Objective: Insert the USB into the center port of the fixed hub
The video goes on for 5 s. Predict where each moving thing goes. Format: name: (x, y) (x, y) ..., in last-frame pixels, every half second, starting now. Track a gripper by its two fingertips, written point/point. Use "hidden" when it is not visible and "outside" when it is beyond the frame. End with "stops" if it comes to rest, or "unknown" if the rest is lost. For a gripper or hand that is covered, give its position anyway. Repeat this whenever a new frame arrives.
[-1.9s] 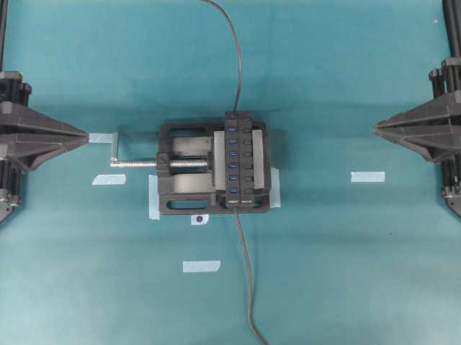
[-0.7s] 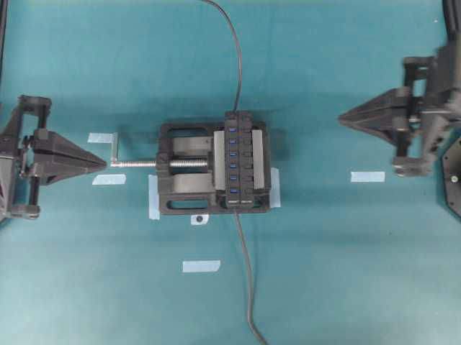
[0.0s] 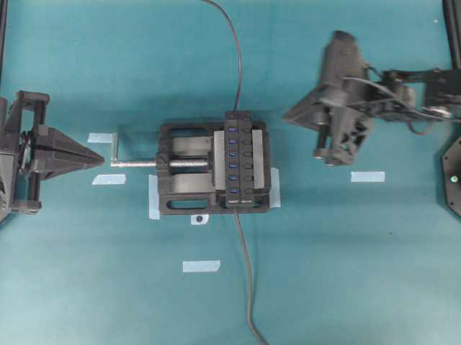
robot's right gripper: (289, 118)/(289, 118) (268, 111)/(268, 111) (253, 110)/(253, 110) (249, 111)/(249, 111) (243, 111)/(244, 108) (235, 132)/(241, 89) (231, 133)/(236, 94) (228, 130)/(232, 97) (230, 120)/(231, 109) (230, 117)/(231, 112) (230, 113)/(230, 108)

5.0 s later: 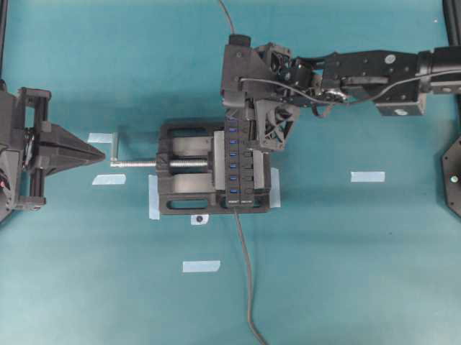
black USB plug with cable: (231, 111) (230, 114) (232, 120) (234, 125) (234, 130) (233, 134) (231, 141) (230, 147) (230, 151) stops
robot's right gripper: (230, 113)/(230, 108) (232, 115)/(232, 110) (230, 119)/(231, 114) (233, 127)/(233, 122) (233, 129)/(233, 124) (232, 133)/(232, 128) (232, 141)/(232, 136) (229, 146)/(229, 141) (230, 150)/(230, 145) (230, 152)/(230, 147) (232, 153)/(232, 148)

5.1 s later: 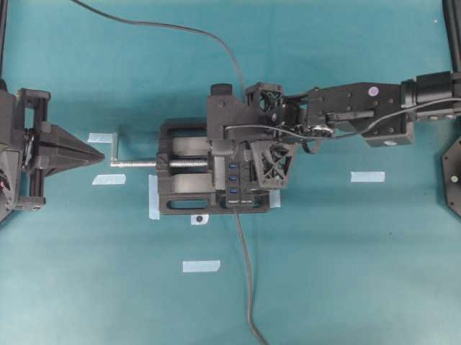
robot's right gripper: (234, 154)/(234, 149) (232, 154)/(232, 149) (231, 154)/(231, 149) (233, 155)/(233, 150) (235, 156)/(235, 151) (236, 156)/(236, 152) (239, 157)/(239, 153) (238, 157)/(238, 153) (236, 159)/(236, 149) (237, 171)/(236, 139) (235, 169)/(235, 136)

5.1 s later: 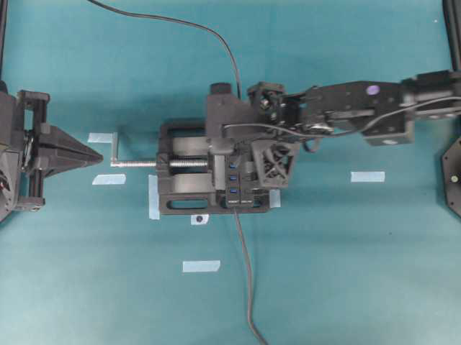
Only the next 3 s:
robot's right gripper: (236, 168)/(237, 134) (243, 163)/(244, 129) (252, 160)/(252, 125) (259, 158)/(261, 121) (259, 157)/(260, 120) (259, 157)/(260, 120) (261, 159)/(263, 123)

